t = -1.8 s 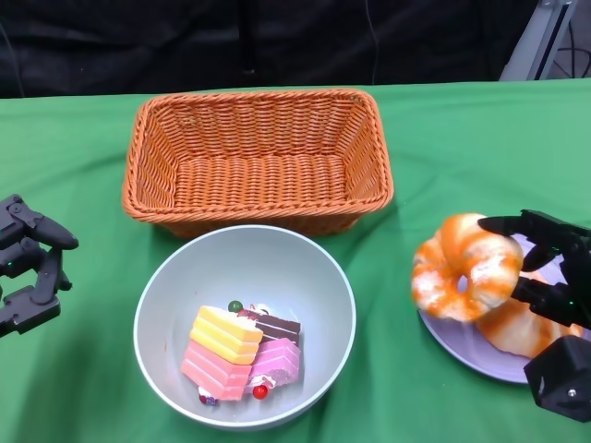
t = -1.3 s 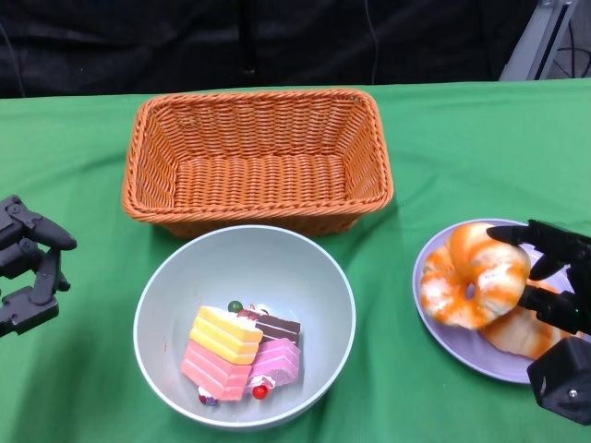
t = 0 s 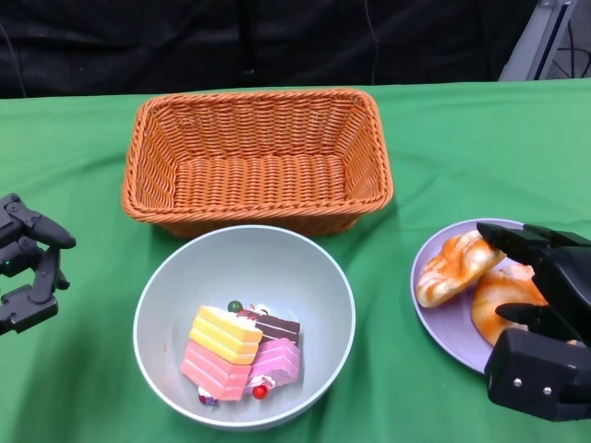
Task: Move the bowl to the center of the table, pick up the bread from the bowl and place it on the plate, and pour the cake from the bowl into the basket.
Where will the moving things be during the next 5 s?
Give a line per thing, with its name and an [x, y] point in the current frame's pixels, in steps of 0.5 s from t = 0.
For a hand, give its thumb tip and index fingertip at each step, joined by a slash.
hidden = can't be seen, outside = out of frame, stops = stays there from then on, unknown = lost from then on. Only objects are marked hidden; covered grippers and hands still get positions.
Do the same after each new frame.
ring-shaped bread: [460, 268] [448, 247] stops
left robot hand: [55, 246]/[75, 244] [56, 247]/[76, 245] [56, 248]/[75, 245] [57, 249]/[76, 246] [74, 255]/[93, 248] [97, 293]/[127, 253] [122, 350]/[168, 260] [136, 392]/[199, 290] [130, 412]/[199, 346] [131, 414]/[197, 372] [146, 403]/[209, 372]
right robot hand: [496, 310]/[477, 225] [484, 305]/[470, 205] [483, 309]/[465, 206] [464, 286]/[455, 188] [445, 276]/[438, 200] [452, 268]/[444, 218] [475, 259]/[465, 235] [491, 251]/[480, 242] [494, 250]/[483, 240] stops

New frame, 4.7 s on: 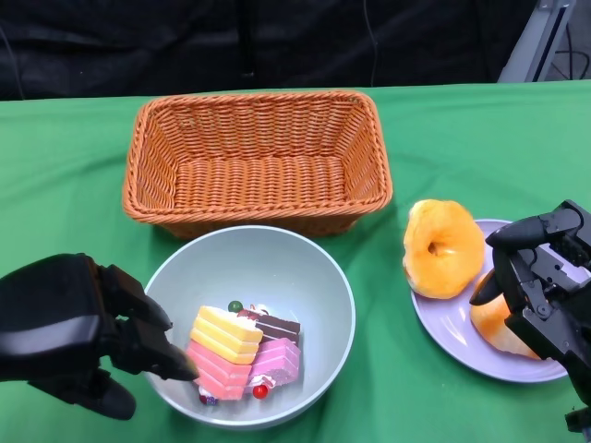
pale blue bowl: [245, 328] [245, 328] [245, 328] [245, 328] [245, 328] [245, 328] [245, 328] [245, 328] [245, 326] [244, 320] [243, 313]
salmon pink cake slice: [215, 371] [215, 371] [215, 371] [215, 371] [215, 371] [215, 371] [215, 371] [218, 370] [225, 367] [226, 362] [228, 357]
purple cake slice: [272, 365] [272, 365] [272, 365] [272, 365] [272, 365] [272, 365] [272, 365] [274, 364] [278, 362] [279, 351] [280, 341]
chocolate cake slice: [270, 329] [270, 329] [270, 329] [270, 329] [270, 329] [270, 329] [270, 329] [271, 328] [275, 324] [274, 315] [273, 306]
left robot hand: [133, 411]/[198, 376] [155, 398]/[216, 370] [134, 403]/[198, 375] [137, 412]/[203, 378] [145, 407]/[205, 383] [152, 406]/[205, 389] [153, 411]/[208, 401] [157, 415]/[213, 400] [166, 415]/[220, 396] [176, 411]/[220, 395] [186, 406]/[220, 394]
right robot hand: [497, 250]/[486, 240] [500, 251]/[489, 241] [503, 250]/[493, 240] [504, 248]/[495, 238] [504, 249]/[494, 240] [505, 249]/[496, 240] [507, 249]/[498, 240] [510, 247]/[503, 237] [514, 246]/[506, 236] stops

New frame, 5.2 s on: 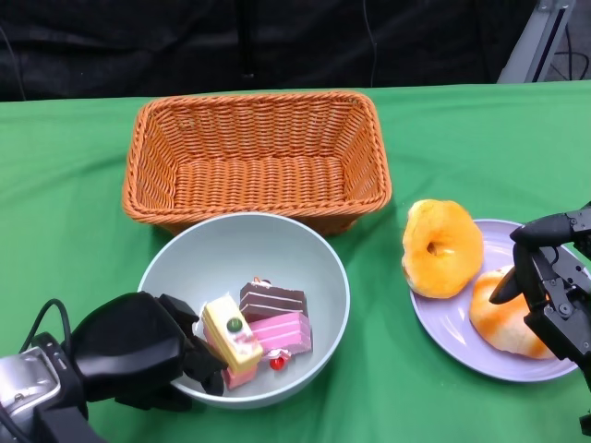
pale blue bowl: [243, 310] [239, 302] [239, 294] [240, 264] [249, 214] [262, 165] [278, 133] [284, 110] [290, 88] [291, 71] [288, 64]
yellow cake slice: [231, 333] [233, 308] [226, 293] [229, 265] [239, 218] [247, 165] [253, 133] [248, 129] [242, 124] [237, 138] [234, 168]
salmon pink cake slice: [228, 355] [221, 340] [217, 330] [222, 305] [234, 256] [245, 198] [255, 165] hidden hidden hidden [207, 174]
purple cake slice: [281, 337] [271, 319] [266, 310] [271, 280] [283, 230] [290, 174] [296, 145] hidden hidden hidden hidden
chocolate cake slice: [272, 303] [264, 296] [264, 291] [273, 260] [288, 215] [294, 171] [297, 147] hidden hidden hidden [297, 167]
left robot hand: [190, 404]/[220, 394] [194, 399]/[213, 378] [192, 393]/[213, 366] [197, 371]/[213, 344] [215, 321]/[225, 284] [239, 265]/[242, 214] [262, 216]/[254, 156] [269, 173]/[249, 115] [276, 130]/[245, 75] [272, 90]/[237, 51] [253, 57]/[226, 49]
right robot hand: [517, 246]/[510, 235] [513, 247]/[505, 237] [510, 247]/[501, 237] [497, 255]/[487, 245] [465, 277]/[452, 267] [435, 303]/[421, 295] [417, 321]/[403, 312] [412, 327]/[398, 318] [407, 332]/[393, 324] [401, 337]/[388, 329] [397, 339]/[384, 330]

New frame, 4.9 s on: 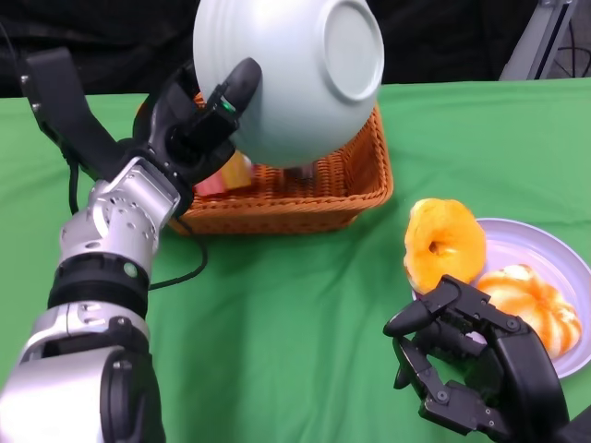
pale blue bowl: [287, 66] [289, 56] [291, 46] [288, 40] [282, 70] [266, 127] [249, 186] [233, 244] [223, 293] [222, 313] [216, 319]
yellow cake slice: [235, 169] [233, 164] [231, 159] [231, 154] [231, 154] hidden hidden hidden [231, 154] stops
salmon pink cake slice: [208, 175] [205, 171] [202, 167] [201, 162] [201, 162] hidden hidden hidden [201, 162] stops
chocolate cake slice: [298, 168] [293, 163] [287, 159] [285, 157] [285, 157] hidden hidden hidden [285, 157] stops
left robot hand: [254, 61]/[226, 51] [248, 43]/[224, 41] [242, 25]/[222, 32] [242, 48]/[214, 21] [241, 134]/[211, 54] [221, 220]/[206, 134] [202, 282]/[198, 219] [182, 344]/[190, 304] [164, 386]/[184, 364] [152, 393]/[182, 382] [139, 412]/[195, 367]
right robot hand: [397, 339]/[384, 330] [397, 339]/[384, 330] [397, 339]/[384, 330] [397, 338]/[385, 330] [399, 337]/[386, 330] [403, 336]/[389, 329] [405, 334]/[392, 326] [408, 332]/[394, 324] [410, 330]/[397, 322] stops

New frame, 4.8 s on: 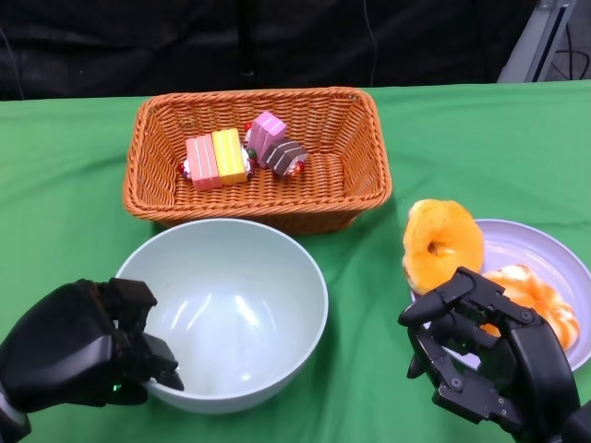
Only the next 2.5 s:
pale blue bowl: [219, 316] [211, 325] stops
left robot hand: [148, 395]/[182, 389] [127, 437]/[214, 334] [150, 355]/[199, 250] [167, 291]/[183, 225] [154, 308]/[160, 300] [151, 327]/[155, 330]
right robot hand: [412, 328]/[399, 320] [411, 329]/[397, 321] [410, 329]/[397, 321] [413, 329]/[400, 321] [415, 335]/[402, 327] [416, 344]/[401, 337]

